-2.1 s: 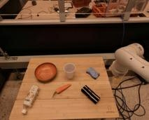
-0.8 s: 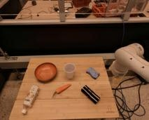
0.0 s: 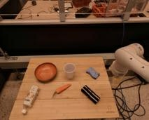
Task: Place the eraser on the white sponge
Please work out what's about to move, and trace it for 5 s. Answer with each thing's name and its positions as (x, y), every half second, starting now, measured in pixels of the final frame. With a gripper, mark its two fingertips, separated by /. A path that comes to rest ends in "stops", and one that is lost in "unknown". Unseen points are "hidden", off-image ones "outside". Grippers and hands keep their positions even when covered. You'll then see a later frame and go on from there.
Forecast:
robot's right gripper: (115, 87)/(111, 70) (115, 87)/(111, 70) (115, 87)/(111, 70) (115, 87)/(111, 70) (115, 87)/(111, 70) (115, 87)/(111, 70) (115, 87)/(111, 70) (114, 88)/(109, 71) (108, 90)/(103, 73) (104, 92)/(100, 75) (102, 93)/(97, 77)

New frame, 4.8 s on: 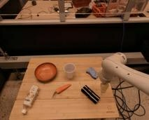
robot's right gripper: (103, 92)/(98, 76) (100, 94)/(96, 77) (98, 95)/(93, 79) (95, 96)/(91, 80) (93, 98)/(90, 82) (92, 99)/(90, 83) stops

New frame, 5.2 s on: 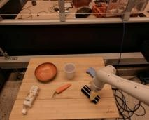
black eraser with white stripes: (91, 94) (91, 94) (91, 94) (91, 94) (91, 94) (91, 94) (91, 94) (91, 94) (91, 94) (90, 93) (89, 92)
robot's right gripper: (91, 99)/(90, 84) (91, 99)/(90, 84) (92, 100)/(90, 84) (92, 100)/(90, 85) (92, 100)/(90, 85) (91, 101)/(89, 85) (91, 101)/(89, 86) (91, 100)/(89, 86) (90, 100)/(89, 88) (90, 98)/(89, 91) (90, 95)/(90, 93)

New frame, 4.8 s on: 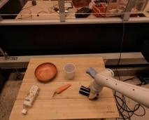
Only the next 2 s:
black eraser with white stripes: (89, 93) (90, 89) (91, 86) (91, 84) (90, 82)
robot's right gripper: (90, 95)/(90, 93) (91, 93)/(91, 92) (92, 88)/(92, 87) (91, 85)/(91, 84) (90, 83)/(90, 82)

